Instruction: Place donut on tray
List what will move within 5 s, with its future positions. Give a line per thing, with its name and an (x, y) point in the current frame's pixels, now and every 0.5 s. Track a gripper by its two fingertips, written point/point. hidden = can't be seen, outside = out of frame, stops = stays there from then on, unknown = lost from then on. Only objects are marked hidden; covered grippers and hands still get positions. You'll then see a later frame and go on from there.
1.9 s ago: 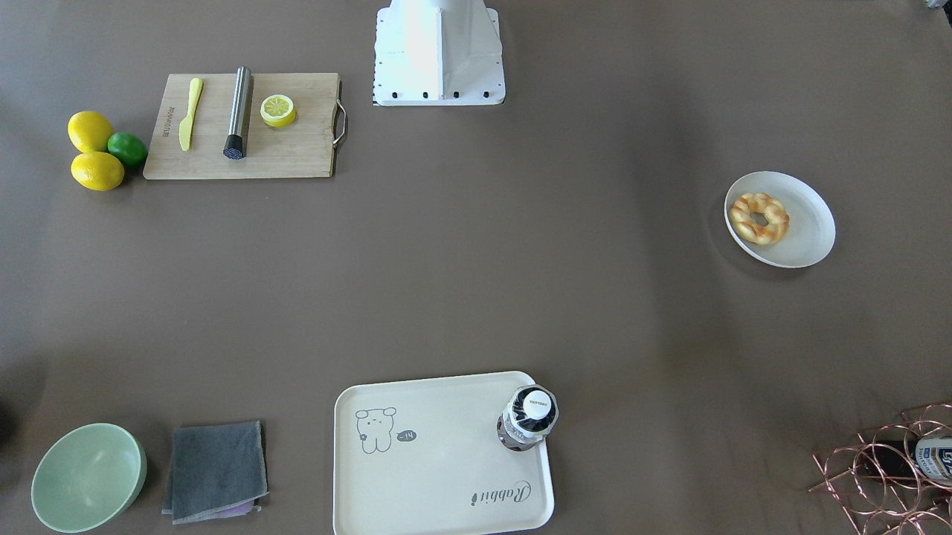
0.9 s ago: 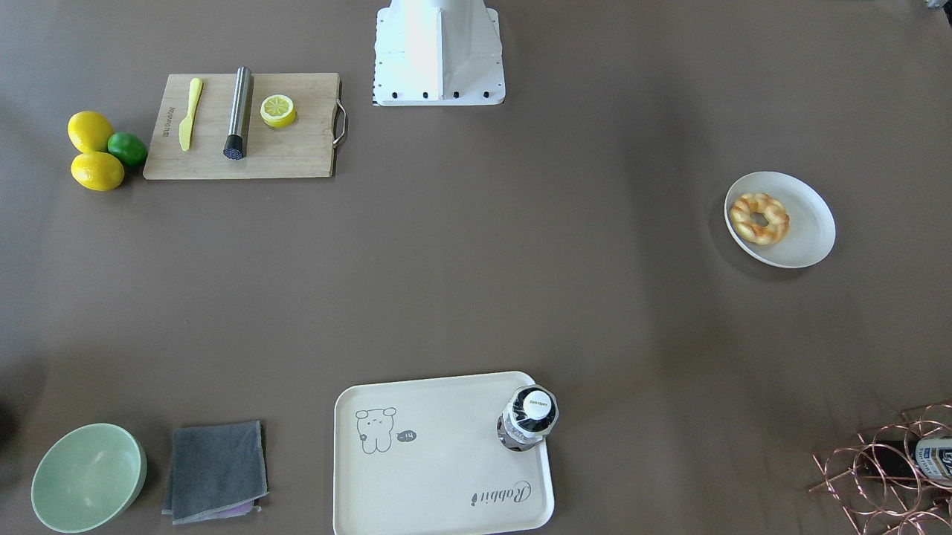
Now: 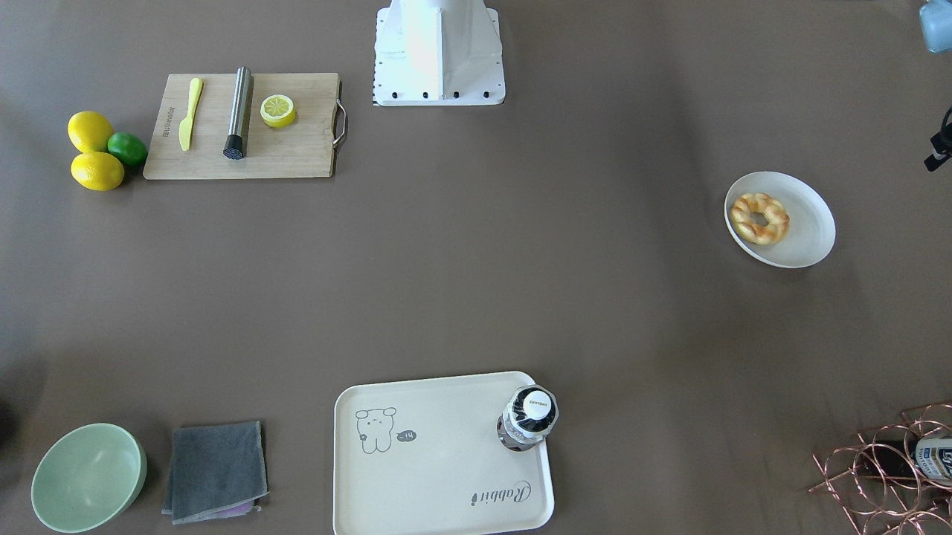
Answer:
white plate: (779, 220) (779, 220) (779, 220) (776, 219) (766, 218) (756, 216) (728, 219) (660, 219) (559, 211) (459, 203) (413, 196)
golden twisted donut: (759, 218) (759, 218) (759, 218) (755, 218) (745, 217) (735, 216) (708, 220) (641, 223) (544, 219) (448, 215) (404, 209)
robot's left gripper: outside/(932, 167) (934, 192)/(887, 189) (890, 211)/(846, 205) (867, 224)/(827, 216) (847, 228)/(818, 222) (820, 220)/(818, 220) (780, 219)/(778, 218) (705, 208)/(704, 208) (589, 191)/(587, 192) (509, 183)/(507, 184) (467, 174)/(465, 174)
robot's right gripper: outside outside outside (1, 221)/outside (3, 223)/outside (3, 225)/outside (26, 246)/outside (122, 246)/(75, 260) (220, 217)/(175, 231) (293, 185)/(249, 198) (313, 176)/(271, 188)

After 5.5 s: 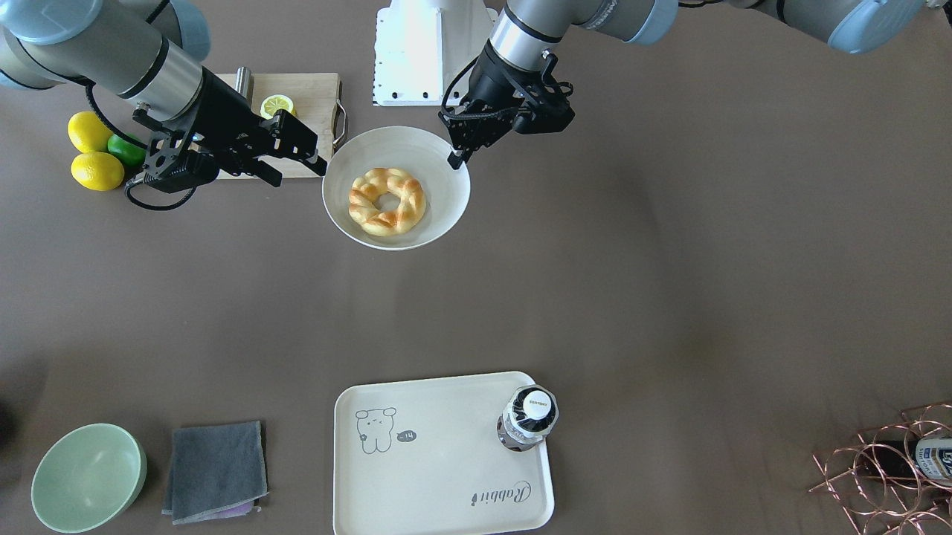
white plate: (396, 189) (391, 183) (387, 178) (383, 175) (380, 179) (378, 240) (376, 321) (384, 392) (399, 423) (414, 454) (415, 459)
golden twisted donut: (387, 202) (382, 197) (377, 192) (372, 190) (370, 194) (366, 252) (363, 331) (370, 399) (384, 426) (398, 454) (400, 459)
robot's left gripper: (457, 166)/(455, 166) (449, 156)/(447, 156) (446, 154)/(444, 154) (446, 153)/(444, 154) (474, 151)/(441, 155) (522, 148)/(478, 157) (563, 161)/(523, 174) (591, 162)/(553, 178) (654, 156)/(615, 170) (678, 155)/(640, 169) (679, 155)/(640, 170)
robot's right gripper: (324, 170)/(283, 182) (330, 167)/(292, 177) (329, 166)/(310, 171) (324, 166)/(322, 167) (323, 169)/(320, 170) (318, 197)/(316, 197) (321, 282)/(319, 282) (344, 365)/(342, 363) (378, 389)/(377, 387) (390, 397)/(389, 395) (396, 403)/(393, 398)

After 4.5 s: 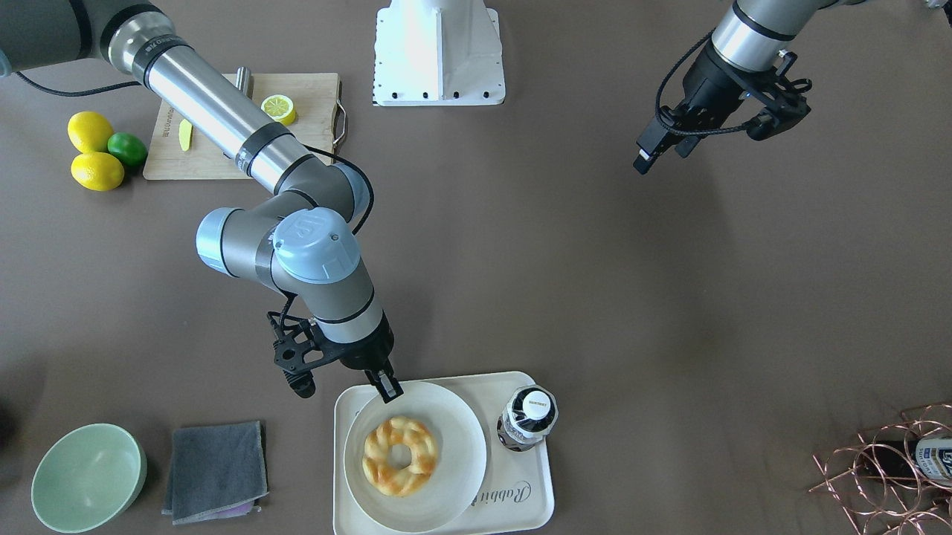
robot's left gripper: (678, 155)/(640, 169) (679, 155)/(640, 170) (705, 151)/(665, 163) (781, 156)/(733, 159) (828, 158)/(775, 152) (840, 159)/(786, 151) (849, 163)/(795, 154) (884, 179)/(828, 168) outside/(896, 170) outside outside
robot's right gripper: (391, 397)/(390, 395) (396, 405)/(393, 398) (407, 414)/(387, 380) (369, 389)/(327, 355) (255, 388)/(203, 368) (109, 383)/(49, 379) (2, 332)/outside outside outside outside outside

